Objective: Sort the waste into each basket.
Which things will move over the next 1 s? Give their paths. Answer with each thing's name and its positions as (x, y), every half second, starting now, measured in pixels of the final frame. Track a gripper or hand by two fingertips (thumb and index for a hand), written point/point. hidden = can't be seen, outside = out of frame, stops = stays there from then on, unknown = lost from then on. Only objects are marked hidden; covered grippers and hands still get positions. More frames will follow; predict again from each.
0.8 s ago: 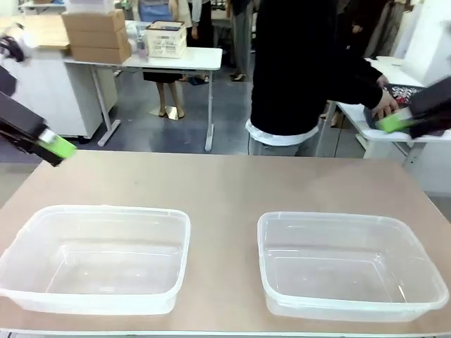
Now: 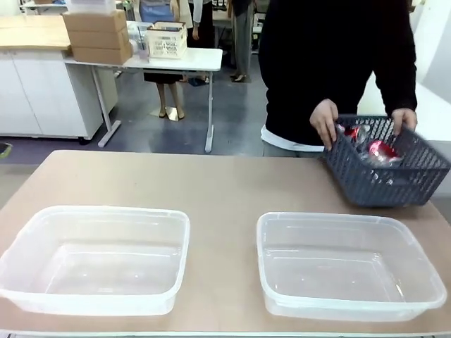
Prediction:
dark gray plastic basket: (386, 161) (385, 177) (385, 177)
red soda can: (384, 153) (384, 169) (384, 169)
crushed red soda can: (354, 134) (352, 151) (352, 151)
clear plastic bottle: (372, 161) (369, 178) (369, 178)
hand on the left: (336, 118)/(335, 140) (338, 134)/(329, 156) (297, 123)/(292, 139)
hand on the right: (396, 134)/(410, 132) (400, 147)/(413, 149) (403, 124)/(416, 134)
robot's left gripper: outside/(4, 149) outside/(4, 152) outside
robot's right gripper: outside outside (363, 119)/(341, 82)

